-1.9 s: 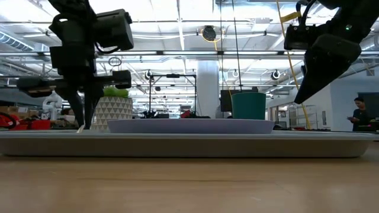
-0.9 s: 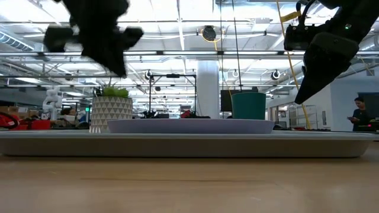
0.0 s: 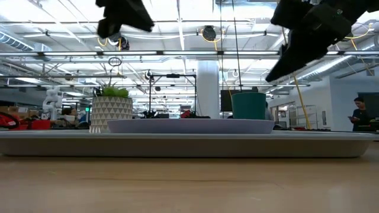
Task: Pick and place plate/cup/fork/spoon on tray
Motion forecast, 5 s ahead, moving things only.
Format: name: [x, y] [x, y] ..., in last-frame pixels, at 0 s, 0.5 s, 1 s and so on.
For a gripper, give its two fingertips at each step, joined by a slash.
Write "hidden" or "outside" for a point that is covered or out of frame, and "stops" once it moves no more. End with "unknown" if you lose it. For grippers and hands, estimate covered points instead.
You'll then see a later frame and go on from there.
robot's left gripper: [152, 32]/[154, 28] [164, 10]/[166, 7] outside [171, 18]/[174, 15] [177, 28]/[177, 28] [146, 4]/[148, 3] [127, 43]/[130, 41] [120, 61]/[123, 60] [96, 99]/[110, 99] [99, 107]/[113, 108] [96, 119]/[106, 119]
robot's right gripper: [268, 78]/[266, 81] [246, 10]/[243, 15] outside [242, 28]/[242, 28] [243, 43]/[244, 46] [249, 28]/[247, 36] [251, 26]/[248, 32] [250, 11]/[249, 16] [256, 3]/[254, 8] [275, 2]/[269, 9] outside/[285, 9]

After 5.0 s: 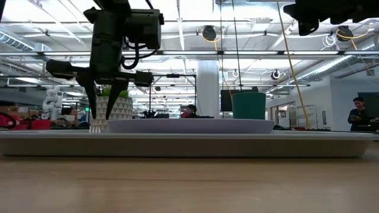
lavender plate: [191, 127] [192, 127] [196, 127] [198, 127] stops
robot's left gripper: [96, 119]/[106, 119] [104, 135]/[115, 134] [111, 138]/[121, 137] [109, 129]/[120, 128] [90, 126]/[101, 127] [83, 134]/[94, 134] [86, 144]/[97, 144] [117, 121]/[127, 119] [110, 132]/[120, 130] [108, 142]/[119, 141] [111, 142]/[113, 141]

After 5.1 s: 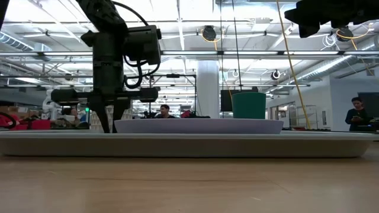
lavender plate: [199, 127] [202, 127] [207, 127] stops
metal fork: hidden hidden [98, 121] [94, 128] [101, 132] [105, 130] [104, 130] [103, 130] stops
robot's left gripper: [111, 142]/[113, 141] [120, 126]/[121, 126] [100, 122]/[101, 122] [95, 127]/[95, 127] [97, 139]/[99, 139] [97, 136]/[98, 136] [97, 136]/[98, 136] [96, 136]/[98, 136] [89, 140]/[93, 140] [82, 142]/[91, 142] [89, 139]/[97, 138]

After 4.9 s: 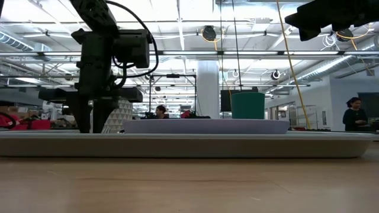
robot's left gripper: [87, 140]/[95, 139] [88, 136]/[97, 136] [80, 135]/[88, 136] [86, 136]/[94, 136] [90, 136]/[97, 136] [111, 114]/[119, 113] [103, 118]/[111, 117] [118, 127]/[125, 127] [123, 133]/[130, 133] [119, 134]/[125, 134] [115, 134]/[122, 134]

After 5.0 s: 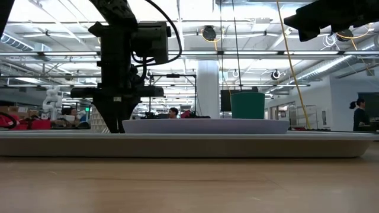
lavender plate: [205, 127] [205, 127] [205, 127] [205, 127] [205, 127] [205, 127] [205, 127] [205, 127] [202, 127] [197, 127] [196, 127]
robot's left gripper: [115, 134]/[122, 134] [116, 133]/[123, 133] [147, 93]/[153, 92] [166, 47]/[171, 46] [183, 38]/[186, 35] [159, 10]/[158, 5] [111, 34]/[109, 30] [107, 41]/[105, 37] [105, 39]/[103, 35] stops
robot's right gripper: [296, 12]/[286, 20] [296, 12]/[286, 20] [296, 16]/[286, 23] [285, 26]/[279, 29] [283, 44]/[279, 49] [281, 42]/[278, 48] [292, 55]/[287, 61] [297, 102]/[290, 104] [292, 129]/[285, 129] [281, 130]/[275, 130] [283, 113]/[277, 115]

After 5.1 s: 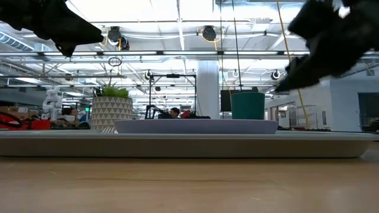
robot's left gripper: [103, 38]/[101, 33] [105, 19]/[103, 15] [103, 32]/[101, 28] [101, 36]/[101, 36] [102, 47]/[102, 47] [94, 40]/[94, 40] [90, 37]/[90, 37] [90, 38]/[90, 38] [90, 40]/[90, 40] [89, 39]/[89, 39] [84, 28]/[84, 28]
robot's right gripper: [282, 92]/[275, 97] [271, 42]/[266, 47] [274, 56]/[272, 58] [276, 56]/[276, 56] [278, 63]/[278, 63] [290, 65]/[290, 65] [301, 56]/[301, 56] [299, 58]/[299, 58] stops

